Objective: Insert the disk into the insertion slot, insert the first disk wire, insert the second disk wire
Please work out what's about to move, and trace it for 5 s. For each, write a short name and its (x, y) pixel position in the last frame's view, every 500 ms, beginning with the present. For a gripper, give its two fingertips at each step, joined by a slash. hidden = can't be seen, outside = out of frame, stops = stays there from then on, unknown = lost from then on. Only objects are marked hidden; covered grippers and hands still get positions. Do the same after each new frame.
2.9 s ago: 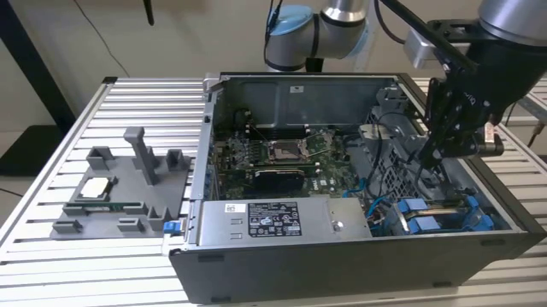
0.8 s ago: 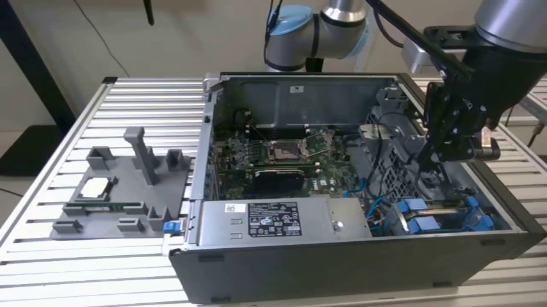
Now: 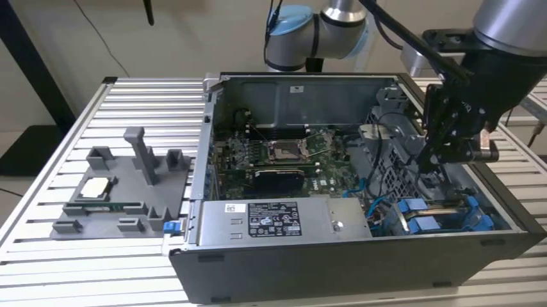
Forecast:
black disk cable: (409, 162) (409, 163) (409, 164) (409, 164) (409, 165) (409, 165) (410, 166) (412, 168) (415, 170) (418, 169) (421, 169)
gripper: (424, 165)/(426, 168) (424, 165)/(426, 168) (424, 166)/(425, 169) (423, 167)/(424, 170) (422, 168)/(424, 171) (422, 169)/(423, 172) (422, 171)/(423, 174) (424, 174)/(425, 178) (428, 181)/(430, 185) (432, 188)/(434, 191) (435, 193)/(437, 197)

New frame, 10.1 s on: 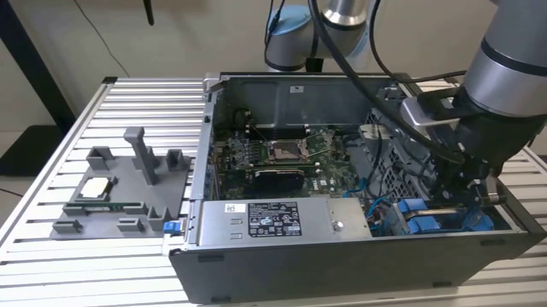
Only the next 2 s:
gripper: (439, 196)/(440, 199) (439, 190)/(444, 198) (448, 177)/(453, 186) (452, 171)/(457, 180) (452, 171)/(457, 180)

